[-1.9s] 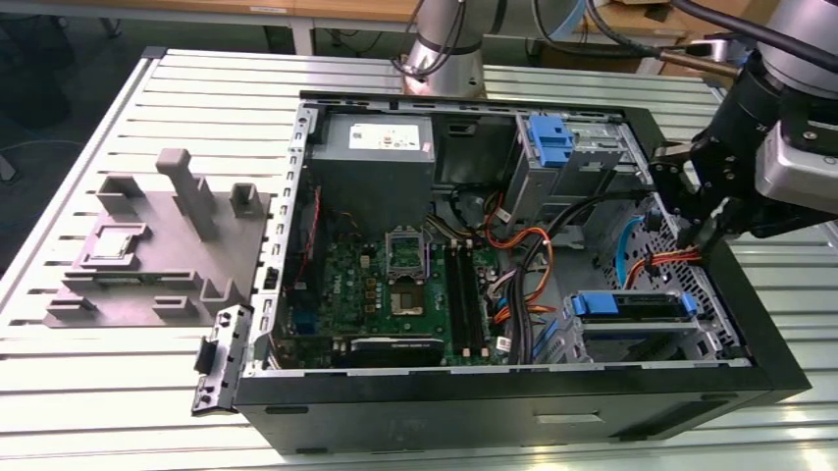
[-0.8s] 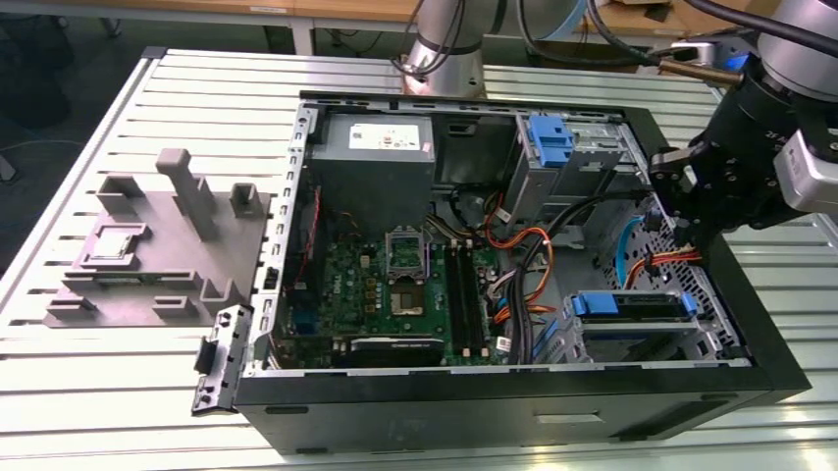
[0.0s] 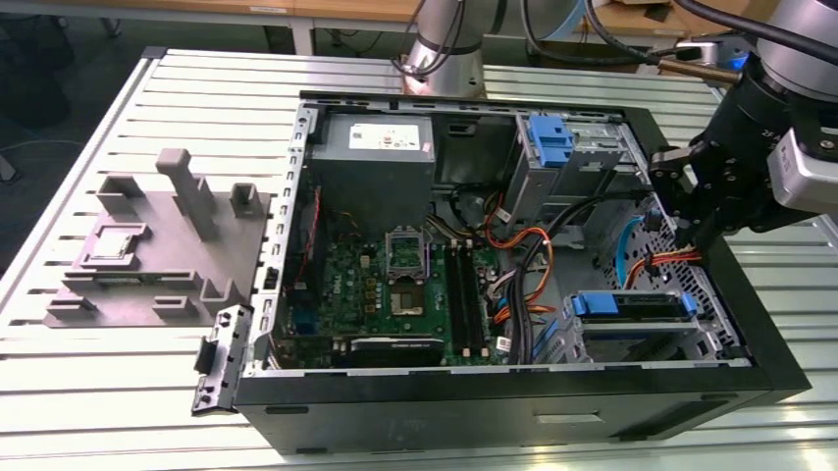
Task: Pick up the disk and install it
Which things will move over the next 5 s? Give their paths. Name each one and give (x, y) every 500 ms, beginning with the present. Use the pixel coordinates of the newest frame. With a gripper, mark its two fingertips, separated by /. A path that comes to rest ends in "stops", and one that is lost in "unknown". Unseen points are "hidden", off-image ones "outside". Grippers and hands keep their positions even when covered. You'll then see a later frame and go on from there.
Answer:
gripper: (685, 239)/(702, 242) (685, 240)/(702, 243) (687, 240)/(704, 243) (689, 240)/(706, 243) (689, 240)/(706, 243) (690, 241)/(707, 245) (697, 250)/(715, 253) (698, 250)/(716, 253) (694, 250)/(711, 253) (696, 244)/(713, 247) (698, 242)/(716, 245)

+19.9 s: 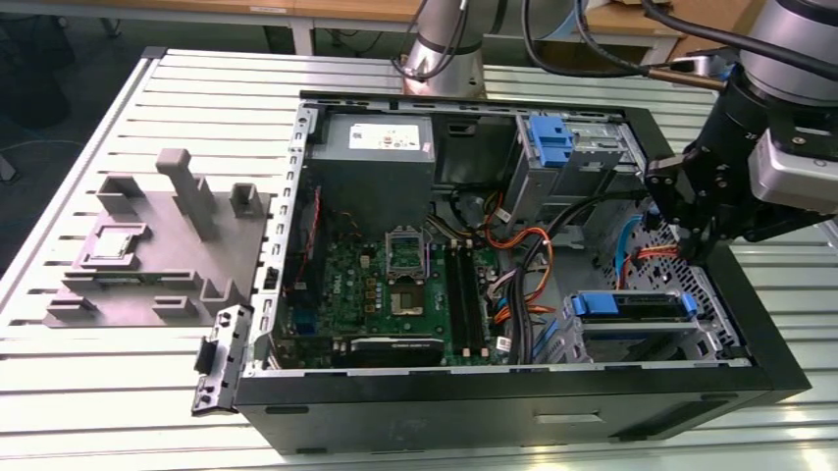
gripper: (689, 251)/(698, 253) (689, 253)/(698, 255) (685, 253)/(694, 256) (685, 255)/(694, 258) (685, 257)/(694, 261) (684, 259)/(693, 263) (684, 261)/(692, 265) (683, 263)/(691, 268) (682, 264)/(690, 270) stops

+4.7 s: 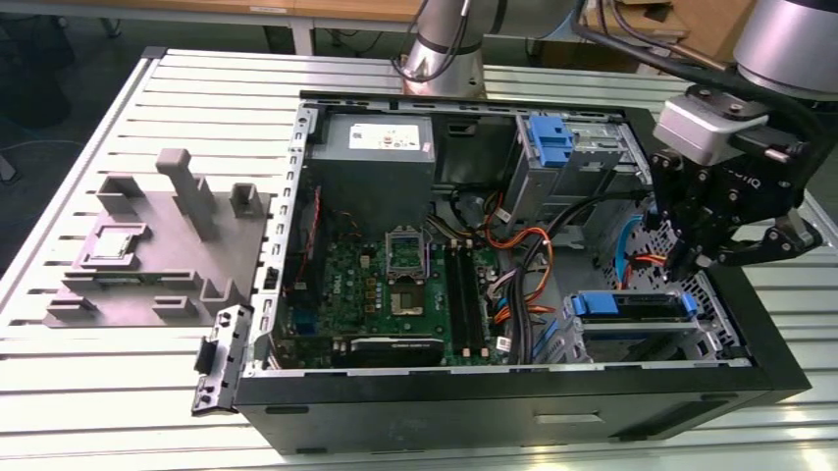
gripper: (680, 266)/(687, 272) (678, 268)/(684, 274) (676, 269)/(681, 276) (673, 270)/(678, 277) (671, 271)/(675, 278) (671, 271)/(675, 278) (671, 271)/(675, 278) (671, 271)/(675, 278) (666, 265)/(670, 272) (668, 271)/(672, 277) (664, 273)/(668, 280)

